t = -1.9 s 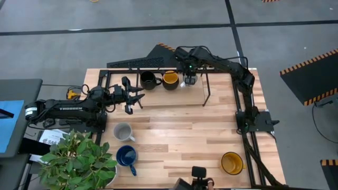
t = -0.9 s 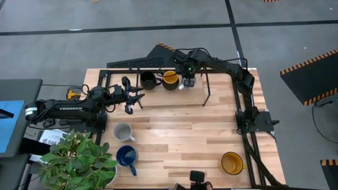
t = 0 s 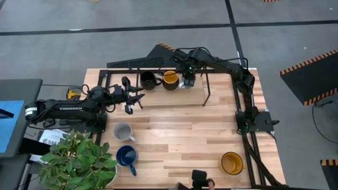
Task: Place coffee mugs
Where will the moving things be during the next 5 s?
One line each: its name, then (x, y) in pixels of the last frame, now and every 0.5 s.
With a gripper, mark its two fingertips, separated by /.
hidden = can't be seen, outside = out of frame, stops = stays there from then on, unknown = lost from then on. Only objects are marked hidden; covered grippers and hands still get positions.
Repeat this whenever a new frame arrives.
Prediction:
robot's left gripper: (144, 89)/(144, 94) (144, 89)/(145, 94) (144, 89)/(145, 94) (145, 90)/(145, 95) (145, 93)/(145, 98) (145, 93)/(146, 98) (145, 93)/(146, 98) (147, 107)/(146, 112) (132, 127)/(131, 132) (132, 125)/(130, 129) (129, 126)/(127, 130)
robot's right gripper: (189, 78)/(190, 73) (192, 78)/(193, 72) (194, 73)/(195, 67) (190, 87)/(191, 81) (187, 106)/(187, 99) (187, 109)/(187, 102) stops

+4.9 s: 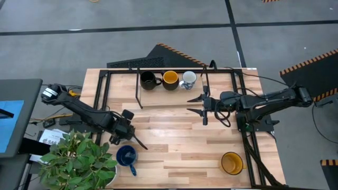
light gray mug: (124, 132) (140, 122) (157, 112) (153, 101) (152, 96) stops
robot's left gripper: (129, 126)/(127, 130) (131, 121)/(131, 121) (159, 103)/(159, 103) (155, 93)/(155, 93) (155, 89)/(155, 89) (154, 88)/(154, 88) (154, 88)/(153, 88) (151, 90)/(151, 90) (153, 88)/(153, 89) (153, 84)/(152, 87) (155, 85)/(153, 90)

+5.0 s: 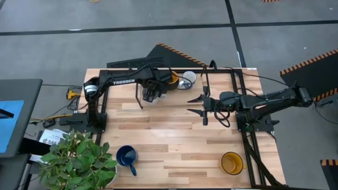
robot's left gripper: (155, 85)/(153, 90) (158, 71)/(157, 77) (154, 59)/(154, 59) (149, 62)/(149, 62) (149, 67)/(149, 67) (148, 70)/(148, 70) (155, 64)/(155, 64) (169, 89)/(169, 89) (159, 106)/(159, 106) stops
robot's right gripper: (187, 109)/(187, 102) (187, 109)/(187, 102) (187, 109)/(187, 102) (187, 110)/(187, 102) (187, 110)/(188, 102) (187, 110)/(188, 102) (187, 110)/(188, 102) (187, 110)/(188, 103) (187, 109)/(187, 102) (211, 129)/(212, 123) (231, 154)/(233, 148)

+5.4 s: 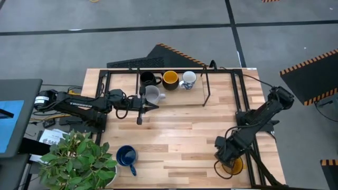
amber glass mug: (232, 163) (232, 163) (227, 163) (206, 150) (196, 118) (184, 105) (179, 98) (176, 96) stops
robot's right gripper: (231, 155)/(233, 150) (230, 155)/(232, 151) (226, 154)/(227, 151) (210, 146)/(210, 146) (198, 107)/(198, 107) (186, 99)/(187, 98) (182, 91)/(183, 91) (181, 93)/(183, 91) (179, 95)/(183, 90) (179, 94)/(183, 87) (188, 95)/(193, 88)

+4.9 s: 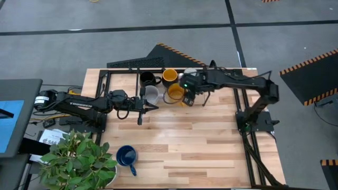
dark blue mug: (127, 157) (127, 157) (127, 157) (127, 157) (127, 157) (127, 157) (127, 157) (127, 157) (132, 154) (141, 149) (150, 145)
robot's left gripper: (159, 108)/(159, 108) (159, 108)/(159, 108) (159, 107)/(159, 107) (159, 107)/(159, 107) (158, 111)/(158, 111) (159, 121)/(158, 123) (148, 140)/(144, 148) (145, 146)/(141, 152) (137, 146)/(132, 151) (133, 142)/(129, 148) (148, 137)/(147, 137)
robot's right gripper: (187, 94)/(191, 87) (189, 92)/(192, 88) (188, 91)/(188, 91) (184, 90)/(185, 90) (188, 95)/(189, 94) (188, 107)/(188, 106) stops

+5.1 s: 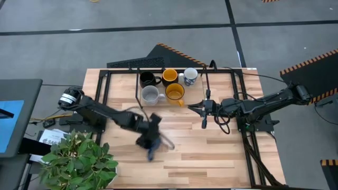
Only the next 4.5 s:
dark blue mug: (152, 144) (168, 132) (177, 128) (179, 127) (180, 125) stops
robot's left gripper: (156, 133)/(156, 133) (173, 121)/(173, 121) (181, 120)/(180, 121) (184, 117)/(183, 121) (185, 113)/(182, 120) (171, 110)/(170, 118) (151, 105)/(151, 112) stops
robot's right gripper: (188, 107)/(188, 106) (189, 107)/(189, 106) (193, 106)/(193, 105) (194, 106)/(194, 105) (193, 106)/(194, 105) (193, 109)/(193, 107) (188, 121)/(188, 119) (190, 136)/(192, 129) (187, 136)/(191, 130) (187, 132)/(190, 128)

